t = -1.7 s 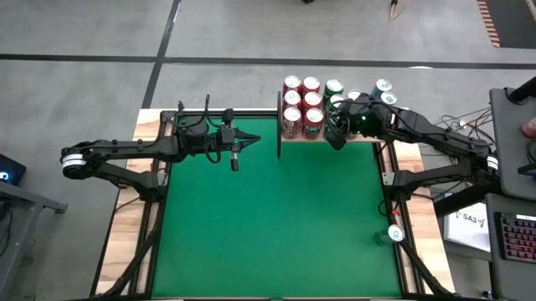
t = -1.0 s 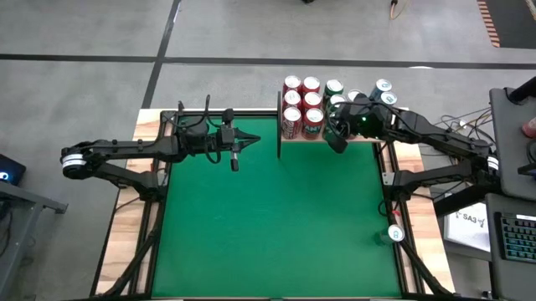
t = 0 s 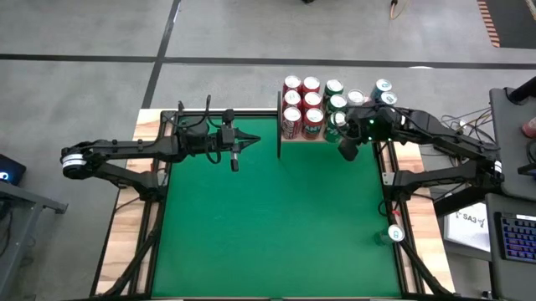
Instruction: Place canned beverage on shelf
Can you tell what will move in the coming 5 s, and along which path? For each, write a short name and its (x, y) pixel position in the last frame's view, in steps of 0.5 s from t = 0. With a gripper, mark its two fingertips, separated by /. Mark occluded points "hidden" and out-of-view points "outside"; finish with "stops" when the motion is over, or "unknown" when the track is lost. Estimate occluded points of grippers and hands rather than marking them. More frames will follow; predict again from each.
robot's left gripper: (260, 138)/(260, 138) (260, 138)/(260, 138) (260, 138)/(260, 138) (260, 138)/(260, 138) (260, 139)/(260, 139) (257, 138)/(257, 138) (248, 134)/(248, 134) stops
robot's right gripper: (338, 132)/(338, 132) (343, 125)/(343, 124) (342, 126)/(343, 126) (342, 124)/(342, 124) (343, 122)/(343, 122) (331, 103)/(332, 103) (329, 96)/(329, 96) (333, 98)/(333, 98) (333, 99)/(334, 99) (333, 101)/(333, 101) (329, 102)/(329, 102)

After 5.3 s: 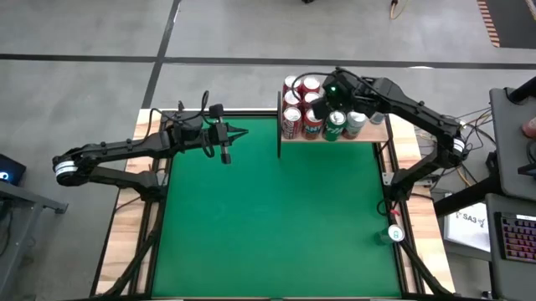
robot's left gripper: (248, 131)/(248, 131) (248, 131)/(248, 131) (248, 131)/(248, 131) (248, 130)/(248, 130) (248, 130)/(248, 130) (248, 129)/(248, 129) (248, 129)/(248, 129) (249, 128)/(249, 128) (245, 139)/(245, 139) (242, 144)/(242, 144) (242, 144)/(242, 144)
robot's right gripper: (329, 99)/(330, 99) (340, 98)/(340, 98) (334, 103)/(334, 103) (339, 90)/(340, 90) (335, 83)/(336, 83) (331, 85)/(331, 85) (341, 87)/(341, 86) (312, 126)/(312, 126) (330, 190)/(330, 190) (372, 234)/(372, 234) (392, 234)/(392, 234)

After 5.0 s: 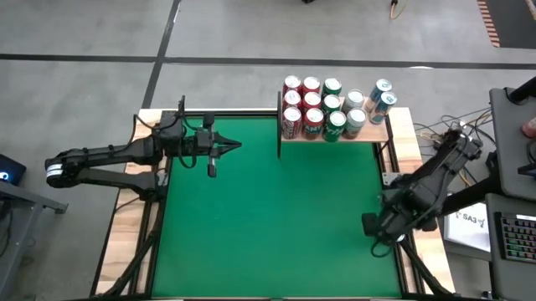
slim green can: hidden (389, 236) hidden hidden (330, 206) (302, 181) (282, 180) (276, 178) (273, 177) (273, 175) (275, 171)
robot's left gripper: (242, 144)/(242, 144) (242, 144)/(242, 144) (242, 145)/(242, 145) (242, 145)/(242, 145) (249, 163)/(249, 167) (272, 177)/(269, 195) (280, 172)/(281, 188) (282, 174)/(282, 190) (283, 172)/(284, 189) (283, 172)/(284, 185) (278, 164)/(279, 177)
robot's right gripper: (392, 234)/(392, 234) (394, 229)/(404, 228) (386, 234)/(407, 232) (380, 239)/(400, 237) (338, 211)/(348, 209) (306, 187)/(316, 179) (287, 185)/(295, 175) (281, 182)/(289, 172) (277, 180)/(285, 170) (273, 177)/(287, 159) (293, 177)/(306, 154)

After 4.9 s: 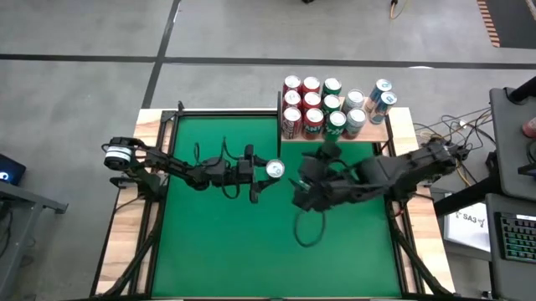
slim green can: (275, 171) (276, 168) (277, 168) (285, 163) (321, 153) (358, 142) (372, 137) (378, 130) (385, 125) stops
robot's left gripper: (279, 165)/(280, 179) (281, 162)/(283, 175) (281, 162)/(283, 176) (281, 158)/(284, 180) (281, 159)/(284, 181) (281, 159)/(284, 181) (281, 159)/(284, 180) (282, 156)/(285, 178) (283, 153)/(287, 176) (278, 143)/(283, 166) (257, 128)/(265, 152)
robot's right gripper: (288, 176)/(300, 154) (277, 181)/(292, 161) (267, 165)/(281, 151) (270, 159)/(281, 150) (319, 139)/(330, 131) (356, 135)/(368, 130) (365, 133)/(377, 128) (373, 123)/(385, 120) (381, 116)/(394, 117) stops

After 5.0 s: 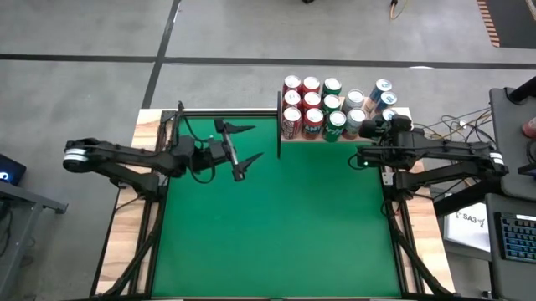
robot's left gripper: (257, 128)/(265, 152) (242, 123)/(251, 147) (242, 123)/(251, 147) (242, 123)/(251, 147) (245, 128)/(253, 152) (246, 132)/(253, 155) (241, 129)/(249, 151) stops
robot's right gripper: (380, 114)/(392, 116) (381, 113)/(395, 115) (380, 112)/(396, 115) (384, 101)/(401, 104) (357, 95)/(374, 93) (323, 133)/(330, 130) (337, 131)/(337, 131) (367, 116)/(368, 116) (380, 113)/(380, 113) (381, 115)/(382, 115) (380, 118)/(380, 118)

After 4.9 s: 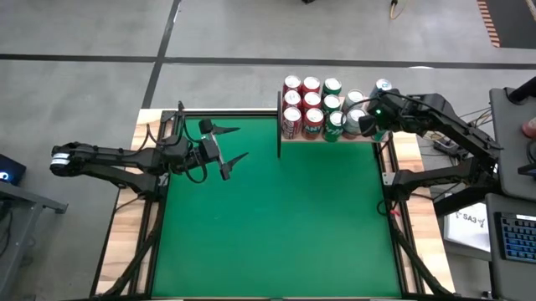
robot's right gripper: (380, 117)/(380, 117) (377, 121)/(377, 121) (381, 116)/(381, 116) (381, 116)/(381, 116) (379, 119)/(379, 119) (380, 121)/(380, 121) (380, 111)/(380, 111) (373, 127)/(374, 127) (377, 118)/(377, 118) (381, 111)/(381, 111) (378, 116)/(378, 116)

